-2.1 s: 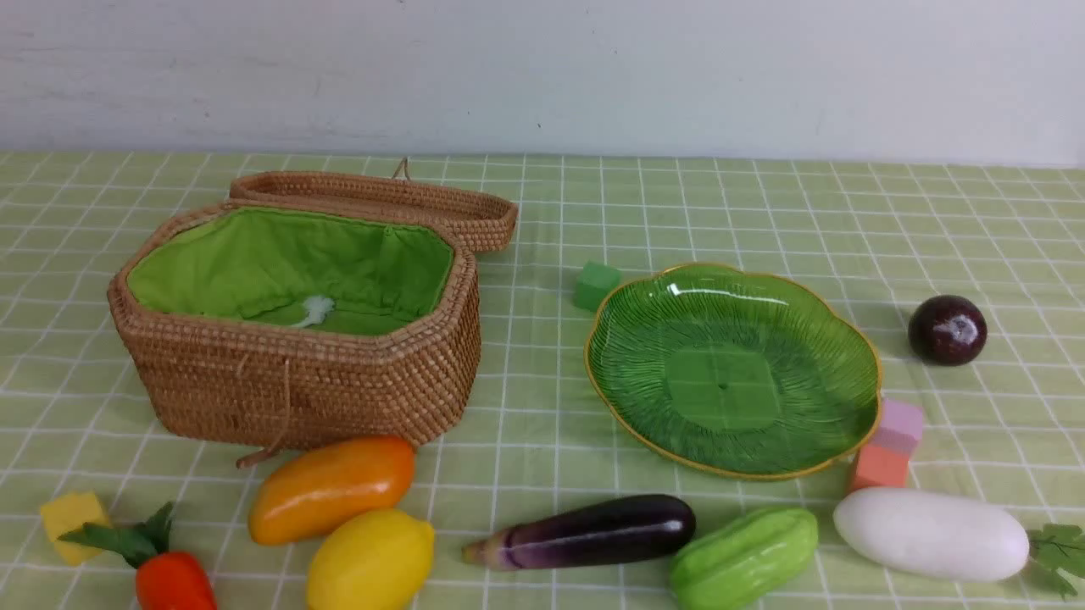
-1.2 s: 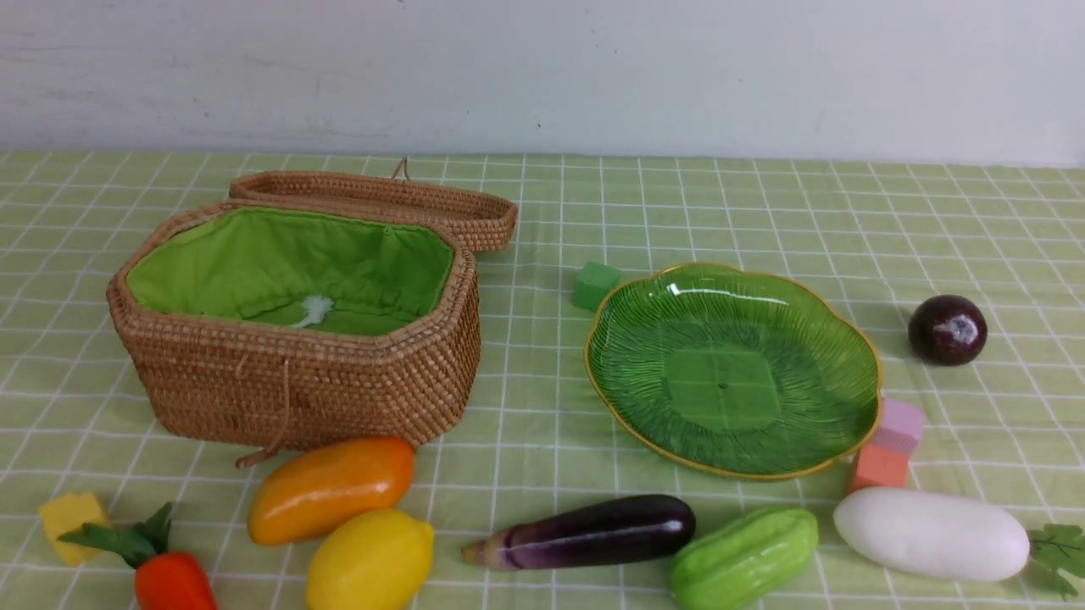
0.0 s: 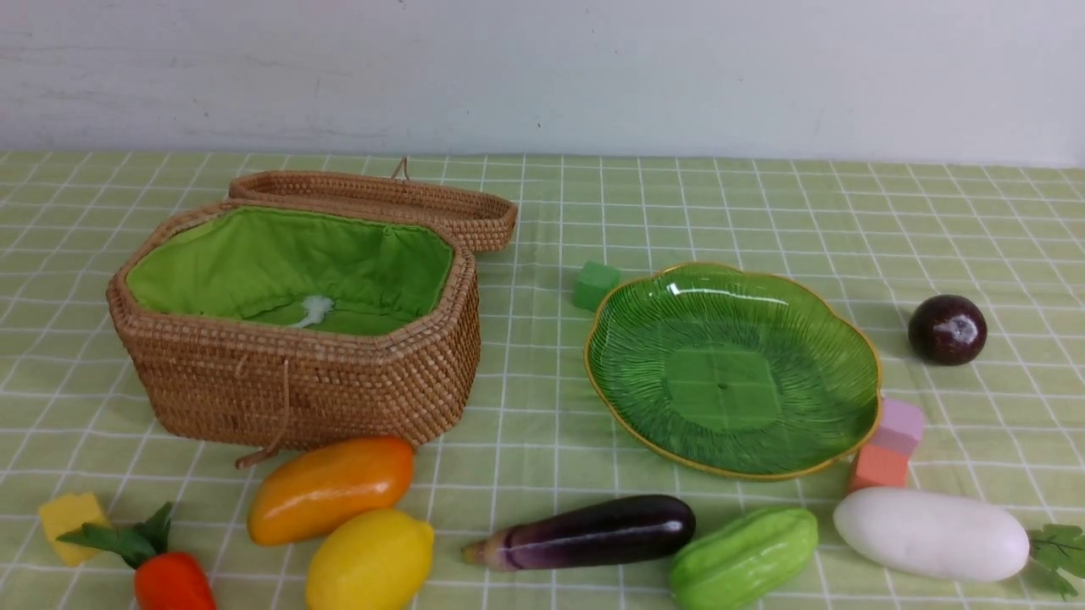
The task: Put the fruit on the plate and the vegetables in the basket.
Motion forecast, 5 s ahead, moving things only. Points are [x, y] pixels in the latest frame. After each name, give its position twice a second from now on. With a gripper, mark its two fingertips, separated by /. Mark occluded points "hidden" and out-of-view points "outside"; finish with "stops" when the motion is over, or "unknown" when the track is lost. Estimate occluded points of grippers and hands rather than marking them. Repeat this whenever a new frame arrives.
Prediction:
robot's left gripper: outside outside outside outside [116, 485]/[165, 456] outside outside/[243, 607] [189, 588]/[250, 564] outside/[197, 599] outside/[260, 600] outside/[193, 558]

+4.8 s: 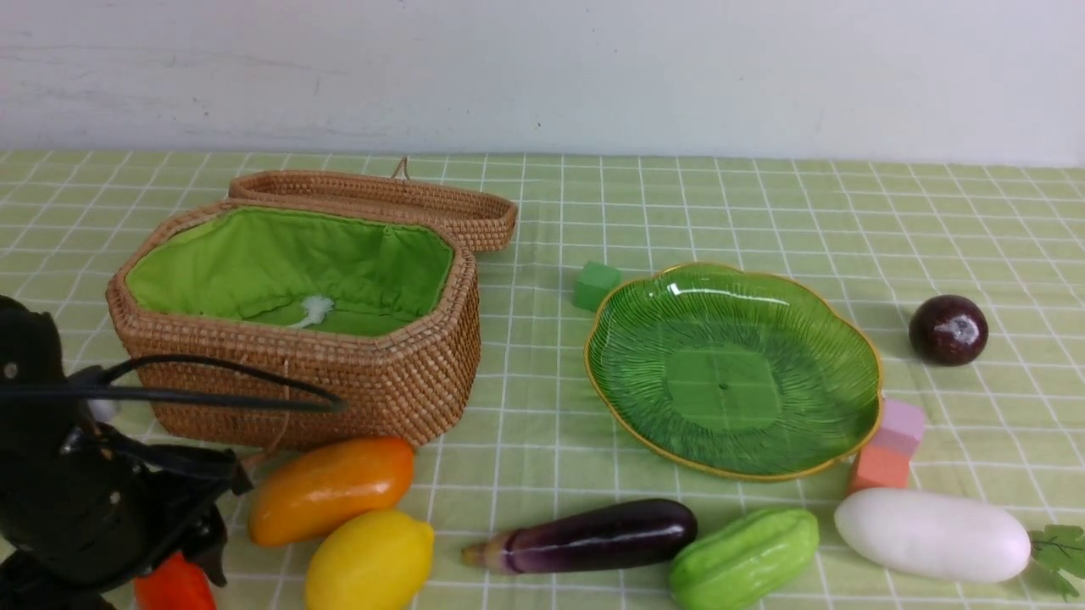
orange carrot with green leaves: [168, 581] [168, 581] [171, 591] [197, 546] [305, 156] [276, 317] hidden hidden hidden hidden hidden
yellow lemon: [370, 564] [370, 564] [370, 564] [370, 564] [370, 564] [370, 564] [370, 564] [370, 564] [372, 566] [369, 572] [451, 518]
robot's left gripper: outside/[213, 579] outside/[208, 560] outside/[212, 596] [160, 554]/[220, 507] [273, 162]/[307, 114] [256, 246]/[323, 179] [314, 334]/[398, 330] [307, 511]/[385, 540] [327, 545]/[404, 574] [325, 559]/[400, 587] [310, 537]/[389, 561]

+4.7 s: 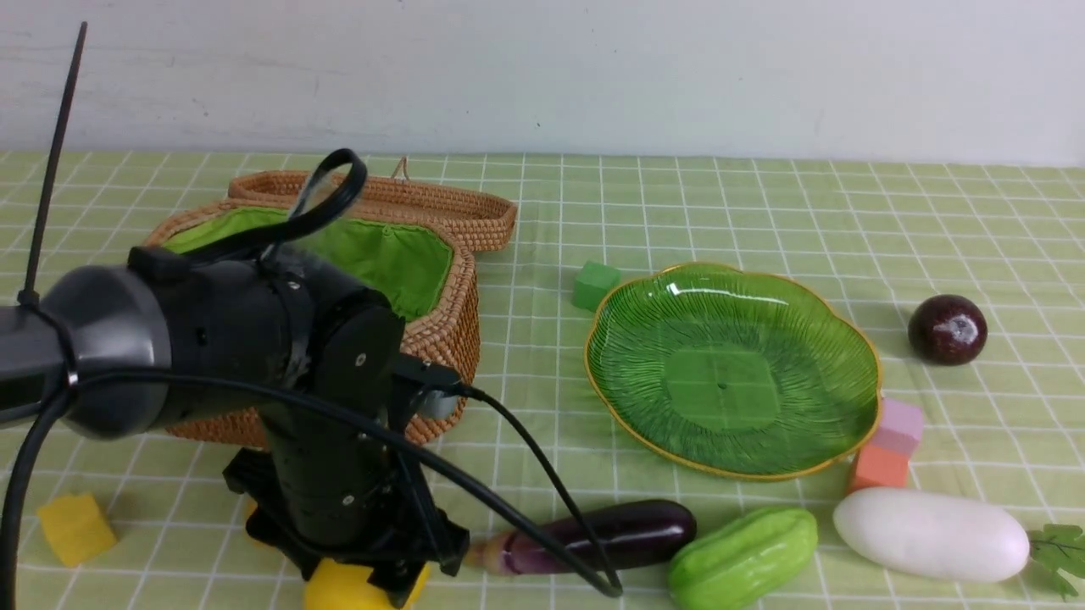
yellow lemon: [366, 574] [508, 480] [650, 385] [703, 365] [707, 378] [710, 391] [710, 391] [715, 400] [707, 398] stops
robot's left gripper: [318, 566]/[394, 594] [390, 473]/[470, 488] [643, 322]/[711, 323] [659, 360]/[738, 352] [555, 304]/[645, 309] [353, 329]/[432, 357] [298, 450]/[346, 507] [269, 425]/[314, 482] [310, 454]/[351, 514] [319, 462]/[359, 521] [320, 463]/[359, 519]

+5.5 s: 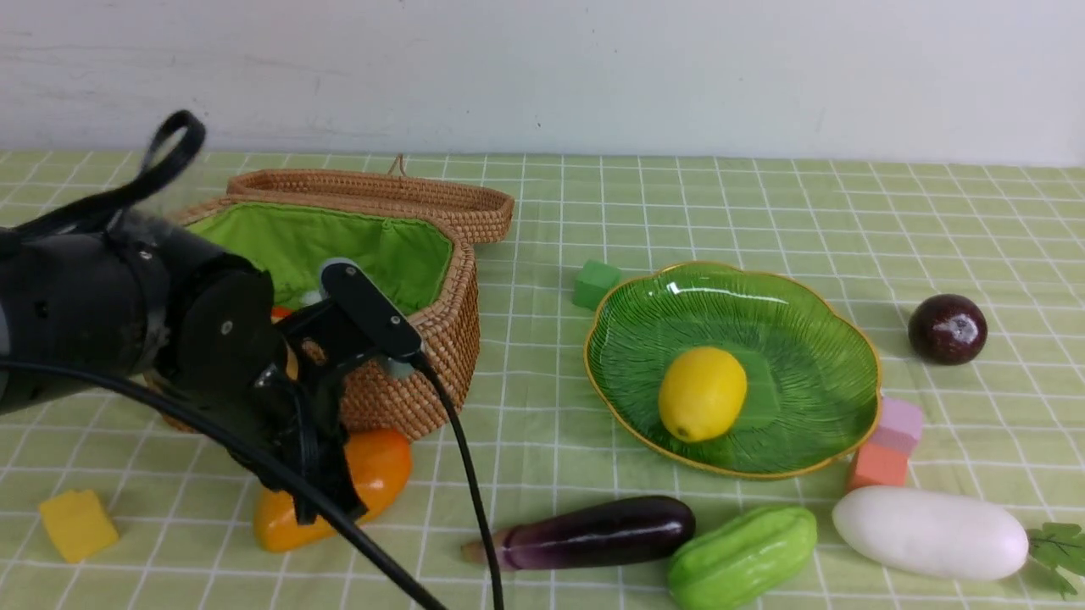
yellow lemon: [704, 393] [707, 395] [705, 395] [705, 395] [705, 395] [705, 395] [705, 395] [705, 395] [700, 392] [684, 386] [677, 386]
orange mango: [334, 490] [328, 487] [330, 495] [330, 487] [357, 487] [534, 419] [760, 312] [773, 271] [783, 334] [802, 398] [760, 360]
robot's left gripper: [322, 470]/[324, 473] [332, 455]/[346, 464] [281, 427]/[357, 484] [300, 473]/[354, 539] [299, 483]/[346, 537] [511, 428]/[576, 477] [726, 315]/[799, 352] [712, 301]/[779, 329] [759, 341]/[836, 349] [750, 340]/[840, 352] [629, 318]/[683, 365]

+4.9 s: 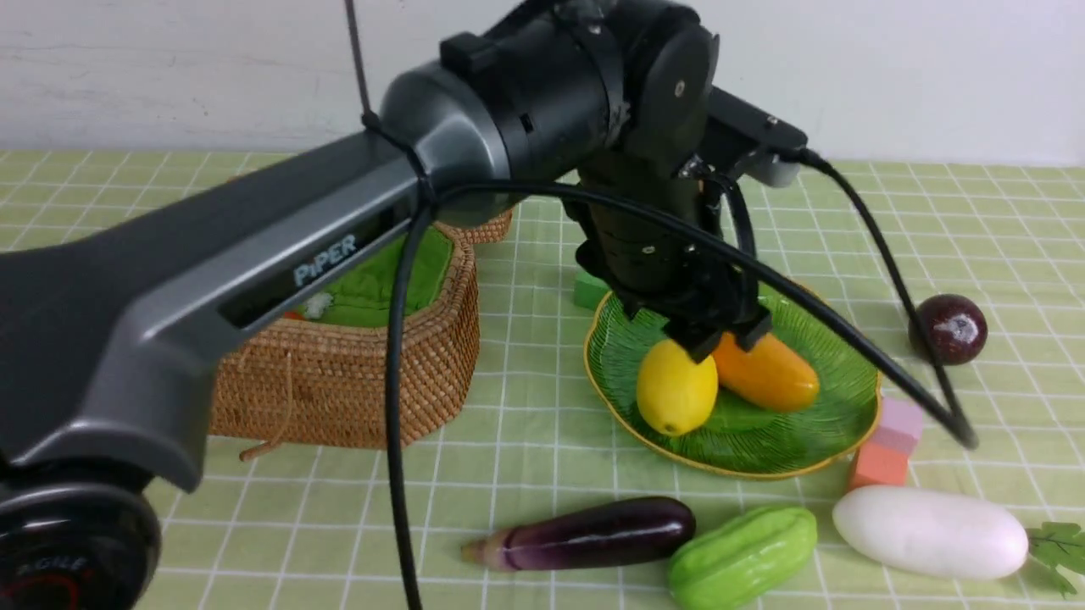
orange mango: [759, 366] [761, 324] stops
purple eggplant: [588, 535] [588, 535] [589, 537] [578, 535] [548, 525] [344, 229] [285, 220] [309, 236] [337, 242] [336, 297] [336, 308]
robot's left gripper: [644, 307]/[703, 351] [583, 420]/[620, 478] [588, 494]/[613, 554] [593, 537]/[613, 583] [557, 502]/[580, 549] [330, 209]/[380, 213] [275, 201]/[318, 185] [303, 230]/[341, 210] [272, 166]/[338, 135] [234, 162]/[287, 159] [160, 304]/[160, 304]

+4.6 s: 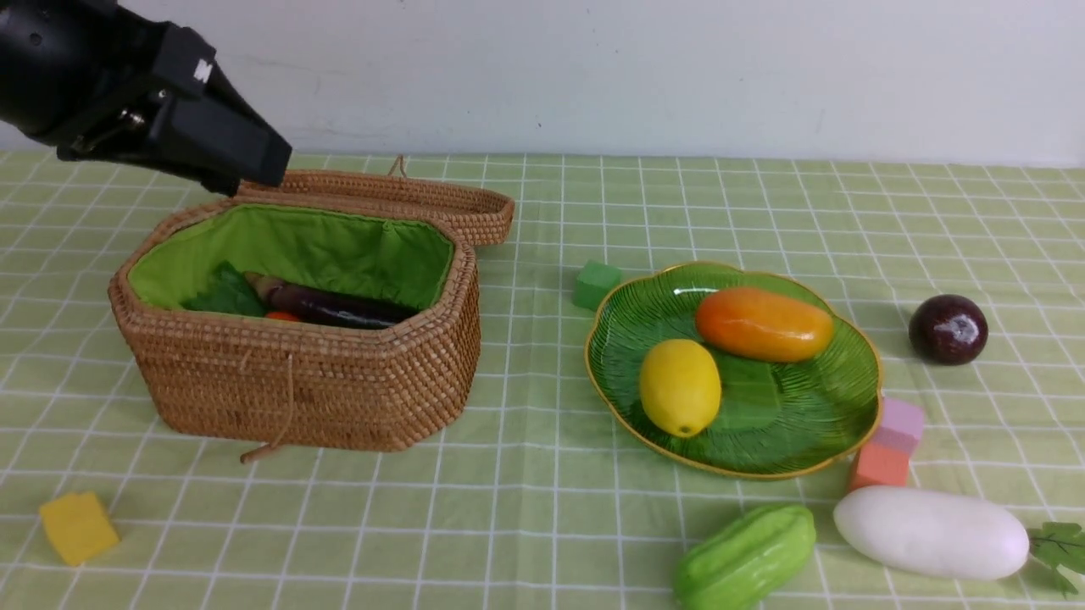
robot's left gripper: [241, 177]/[280, 174] [130, 334]/[130, 334] [9, 597]/[9, 597] outside outside outside outside stops

